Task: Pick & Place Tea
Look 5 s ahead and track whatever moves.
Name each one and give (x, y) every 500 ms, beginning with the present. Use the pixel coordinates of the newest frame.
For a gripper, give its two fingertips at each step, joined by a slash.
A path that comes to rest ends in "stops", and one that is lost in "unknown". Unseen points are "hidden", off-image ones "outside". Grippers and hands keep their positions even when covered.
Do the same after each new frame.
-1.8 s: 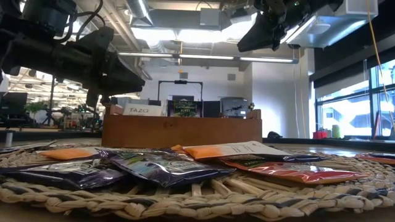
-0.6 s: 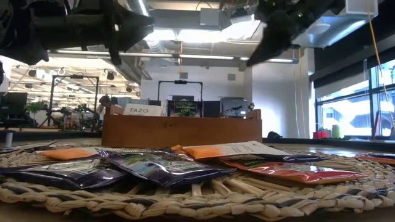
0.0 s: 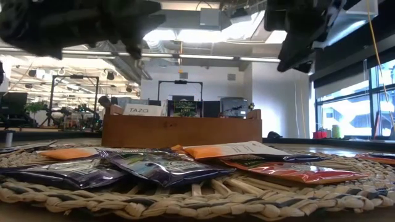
purple tea packet: (285, 158) (285, 158) (285, 158) (285, 159) (285, 159) (285, 159) (285, 159) (283, 160) (276, 160) (277, 158) (275, 126)
orange and white tea packet: (235, 150) (235, 150) (235, 150) (239, 153) (244, 157) (244, 157) (244, 157) (243, 156) (242, 156) (243, 156) (234, 137)
robot's left gripper: (167, 16)/(163, 7) (180, 31)/(172, 21) (202, 101)/(197, 94) (216, 139)/(214, 137) (224, 151)/(223, 149) (223, 152)/(222, 151) (223, 152)/(222, 151) (222, 152)/(222, 152) (222, 152)/(222, 152) (222, 152)/(222, 151) (222, 116)/(221, 112)
robot's right gripper: (280, 61)/(279, 71) (290, 63)/(291, 77) (281, 121)/(285, 132) (286, 137)/(289, 145) (285, 136)/(293, 150) (304, 135)/(315, 153) (299, 144)/(314, 163) (298, 151)/(313, 170) (306, 161)/(310, 166) (313, 164)/(313, 165) (323, 137)/(323, 137)

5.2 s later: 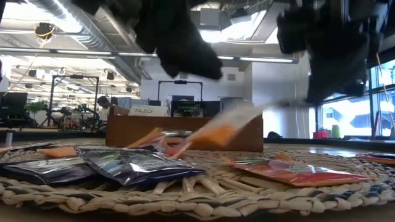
purple tea packet: (273, 106) (259, 55) (246, 37) (235, 25) (226, 23) (218, 22) (196, 66) (187, 90) (186, 102) (185, 107) (185, 115)
orange and white tea packet: (227, 125) (243, 155) stops
robot's left gripper: (220, 72)/(220, 63) (216, 1)/outside (213, 20)/(217, 4) (213, 18)/(216, 1) (214, 15)/(215, 6) (213, 12)/(213, 12) (183, 63)/(183, 63) (178, 75)/(178, 75) (179, 89)/(179, 89) (179, 93)/(179, 93) (180, 100)/(180, 100)
robot's right gripper: (311, 103)/(311, 104) (283, 65)/(283, 65) (262, 38)/(262, 38) (252, 40)/(251, 40) (248, 36)/(248, 36) (262, 38)/(258, 43) (296, 17)/(286, 30) (289, 20)/(280, 32) (288, 21)/(280, 33) (289, 26)/(281, 37) (292, 39)/(284, 49)

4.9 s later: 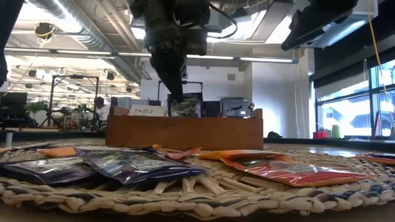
purple tea packet: (185, 115) (185, 115) (186, 123) stops
robot's left gripper: (180, 100)/(180, 100) (180, 100)/(180, 100) (181, 102)/(180, 101) (187, 92)/(188, 90) (273, 36)/(274, 29) (337, 71)/(342, 66) (360, 58)/(367, 53) (356, 89)/(361, 87) (354, 87)/(357, 86) (349, 90)/(352, 90) (349, 90)/(351, 90)
robot's right gripper: (291, 39)/(284, 49) (292, 39)/(284, 49) (292, 39)/(284, 49) (295, 39)/(287, 50) (369, 89)/(362, 102) outside outside outside outside outside outside

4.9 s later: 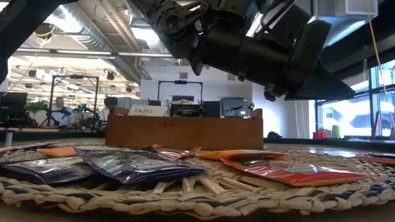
orange peach tea packet: (388, 157) (388, 157) (388, 157) (388, 157) (388, 155) (389, 154) (390, 153) (373, 84) (320, 30) (261, 15) (218, 33)
robot's left gripper: (349, 90)/(351, 90) (349, 91)/(351, 90) (349, 90)/(351, 90) (349, 90)/(351, 90) (350, 90)/(351, 90) (350, 90)/(351, 90) (351, 90)/(352, 90) (333, 25)/(333, 24) outside outside outside
robot's right gripper: outside outside outside outside outside outside outside outside outside (282, 18)/(282, 18) (241, 15)/(241, 15)

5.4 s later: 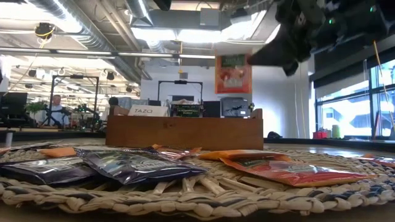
orange peach tea packet: (233, 74) (231, 95) (231, 113) (231, 122) stops
robot's left gripper: outside outside outside outside outside (294, 44)/(294, 44) (376, 96)/(376, 96) (366, 138)/(367, 138) (356, 145)/(356, 145) (358, 161)/(358, 161) (357, 162)/(357, 162)
robot's right gripper: (247, 63)/(247, 63) (243, 88)/(243, 88) (242, 103)/(242, 103) (242, 102)/(242, 103) (276, 71)/(273, 77) (341, 90)/(337, 101) outside outside (394, 154)/outside (394, 153)/outside outside

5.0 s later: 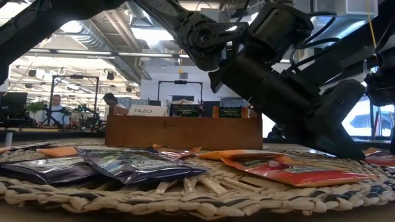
orange and white tea packet: (243, 155) (243, 155) (235, 155) stops
orange peach tea packet: (389, 158) (388, 152) (382, 147) (341, 84) (273, 45) (244, 80) (227, 111) (227, 120) (226, 124) stops
robot's left gripper: (357, 162)/(357, 162) (356, 162)/(356, 162) (353, 153)/(353, 153) (307, 41)/(307, 41) outside (192, 7)/(192, 7) (189, 15)/(189, 15) (189, 15)/(189, 15) (189, 14)/(189, 14) outside (180, 55)/(180, 55)
robot's right gripper: outside outside (394, 136)/(394, 137) (346, 65)/(346, 65) (278, 35)/(278, 35) (234, 68)/(234, 68) (229, 104)/(229, 104) (229, 106)/(228, 107) (244, 77)/(242, 80) (267, 64)/(264, 70) (287, 68)/(276, 77)

